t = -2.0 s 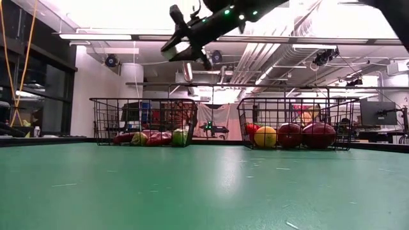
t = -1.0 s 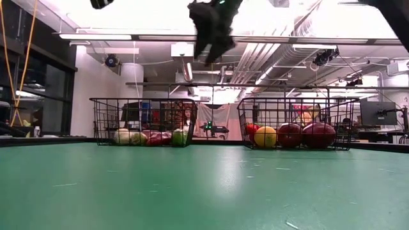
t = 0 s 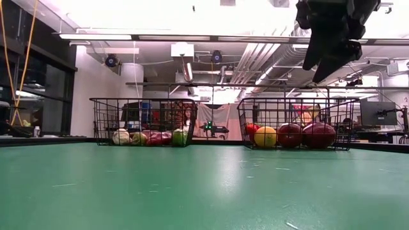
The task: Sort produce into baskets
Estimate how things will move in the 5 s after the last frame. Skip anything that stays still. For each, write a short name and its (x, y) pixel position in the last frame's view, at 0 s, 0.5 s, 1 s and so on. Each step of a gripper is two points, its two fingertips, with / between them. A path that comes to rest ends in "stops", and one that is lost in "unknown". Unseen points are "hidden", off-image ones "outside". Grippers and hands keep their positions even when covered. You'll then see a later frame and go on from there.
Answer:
pale yellow lemon: hidden hidden hidden hidden hidden hidden hidden hidden hidden (226, 54) (243, 65)
robot's left gripper: outside outside outside outside outside outside outside outside (130, 22)/(129, 0) (227, 53)/(236, 37) (252, 68)/(264, 57)
robot's right gripper: (304, 71)/(315, 83) (304, 71)/(314, 83) (304, 71)/(314, 83) (303, 71)/(313, 83) (303, 71)/(313, 82) (302, 72)/(311, 82) (302, 72)/(310, 81) (302, 71)/(309, 80) (260, 21)/(273, 39) outside outside

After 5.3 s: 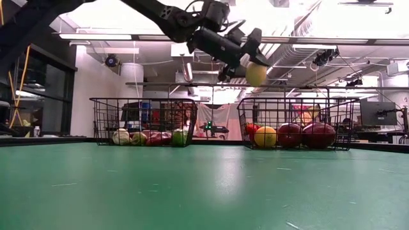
pale yellow lemon: (256, 73) (268, 101) (287, 125) (294, 132) stops
robot's left gripper: (257, 75)/(269, 65) (255, 81)/(271, 70) (257, 82)/(271, 59) (181, 103)/(167, 79) (8, 54)/outside outside outside outside stops

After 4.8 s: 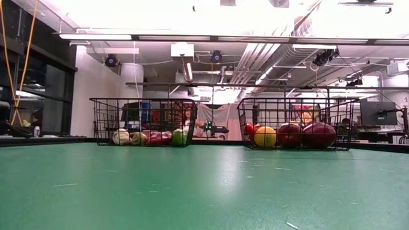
large red tomato: hidden hidden hidden hidden hidden hidden hidden hidden (180, 82) (162, 96) (166, 120)
robot's left gripper: outside outside outside outside outside outside (157, 48)/(170, 34) (226, 60)/(242, 49) (175, 89)/(187, 85) (153, 102)/(165, 99) (158, 91)/(168, 87)
robot's right gripper: outside outside outside outside outside outside outside outside outside outside/(292, 0) outside/(289, 4)

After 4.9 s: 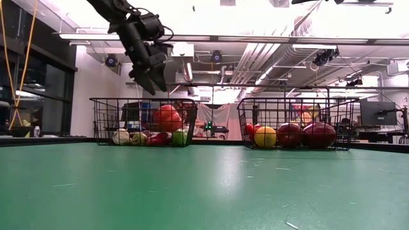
large red tomato: (167, 119) (162, 123) stops
robot's left gripper: (155, 95)/(165, 92) (166, 61)/(168, 34) outside outside outside outside outside outside outside outside outside
robot's right gripper: outside/(290, 3) outside/(284, 4) outside/(272, 4) outside outside outside outside outside outside outside outside

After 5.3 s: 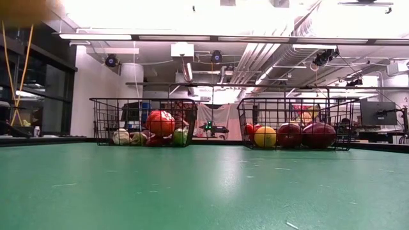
orange-brown onion: (24, 5) (156, 44) (162, 50) (167, 57) (169, 61) (169, 85) (175, 121) stops
robot's left gripper: outside (160, 51)/(169, 41) (162, 58)/(169, 48) (173, 76)/(180, 61) (170, 69)/(178, 55) (170, 63)/(179, 49) (178, 37)/(182, 15) (168, 30)/outside (142, 45)/(139, 8) (142, 45)/(138, 9) (138, 44)/(135, 6)
robot's right gripper: outside outside outside/(247, 18) (233, 14)/(241, 32) (234, 14)/(240, 33) outside/(252, 19) outside/(258, 15) outside/(284, 10) outside/(285, 19) (272, 9)/(279, 31) (284, 8)/(291, 31)

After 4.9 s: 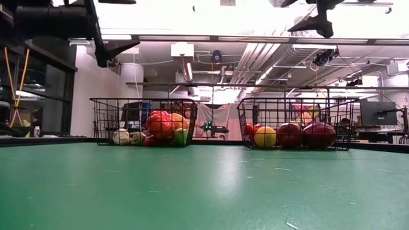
robot's left gripper: (141, 40)/(137, 2) (126, 74)/(127, 41) (122, 92)/(126, 62) (121, 90)/(124, 62) (116, 67)/(114, 33) (110, 72)/(108, 39) (109, 70)/(107, 38) (108, 71)/(107, 39) stops
robot's right gripper: (280, 9)/(286, 32) outside/(315, 10) outside/(320, 14) (306, 23)/(305, 24) (312, 31)/(312, 31) (310, 37)/(310, 37) (315, 44)/(315, 44) (321, 92)/(321, 92) (333, 78)/(333, 78) (329, 39)/(329, 39) (329, 52)/(329, 52)

